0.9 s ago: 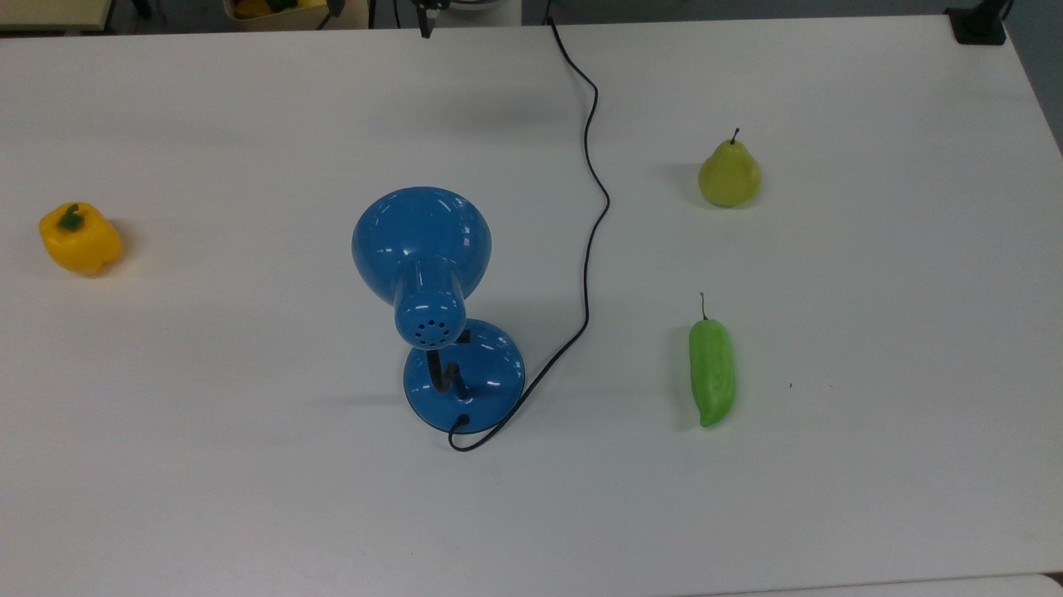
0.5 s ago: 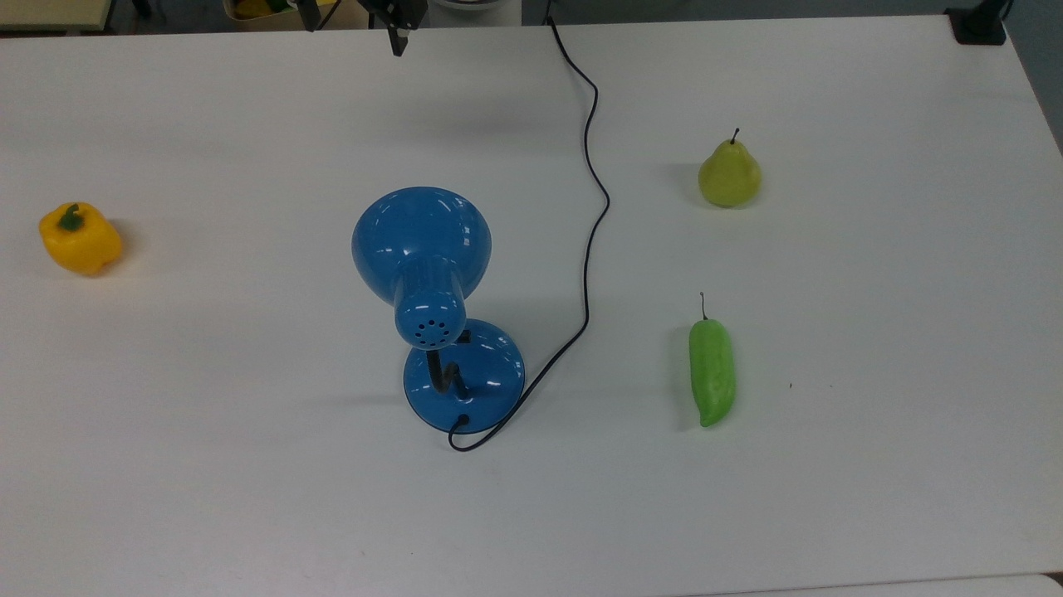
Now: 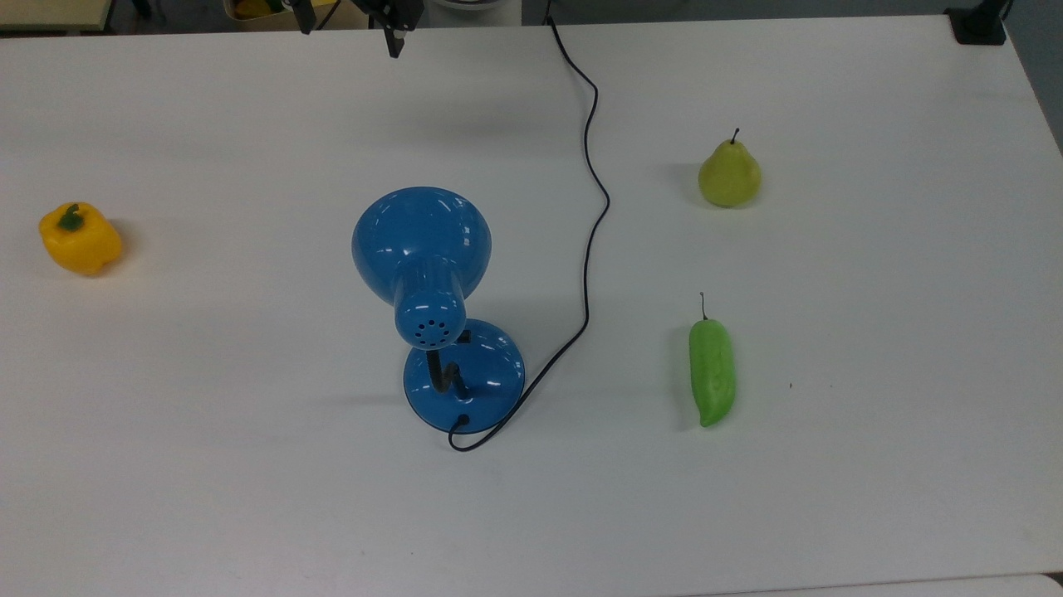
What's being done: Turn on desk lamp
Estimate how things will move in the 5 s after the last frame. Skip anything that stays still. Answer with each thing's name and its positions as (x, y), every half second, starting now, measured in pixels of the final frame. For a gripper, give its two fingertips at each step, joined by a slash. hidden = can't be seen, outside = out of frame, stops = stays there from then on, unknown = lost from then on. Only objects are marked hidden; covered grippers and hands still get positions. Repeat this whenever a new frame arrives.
black robot gripper: (307, 32)/(395, 55) (302, 14)/(397, 26) (345, 31)/(408, 31) (382, 74)/(395, 74) (401, 137)/(410, 137) (417, 202)/(425, 202) (427, 249)/(435, 249) (438, 288)/(446, 288) (444, 317)/(452, 317) (452, 333)/(460, 333) (457, 339)/(465, 339)

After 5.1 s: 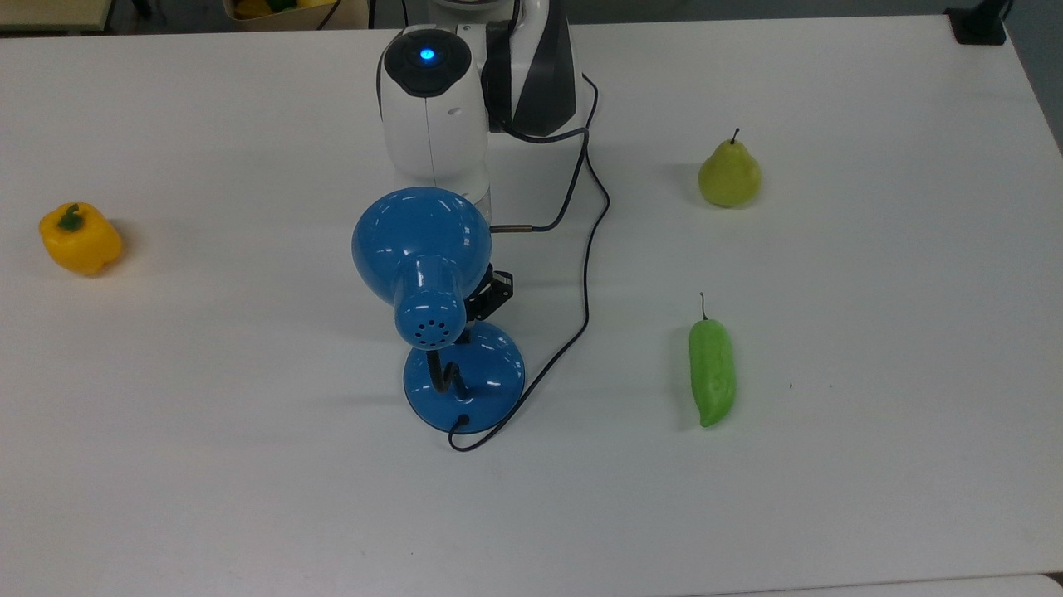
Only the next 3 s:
black robot gripper: (457, 340)/(465, 340) (457, 346)/(465, 346) (455, 342)/(463, 342) (432, 250)/(441, 250) (411, 139)/(425, 139) (386, 76)/(433, 81) (360, 50)/(452, 61)

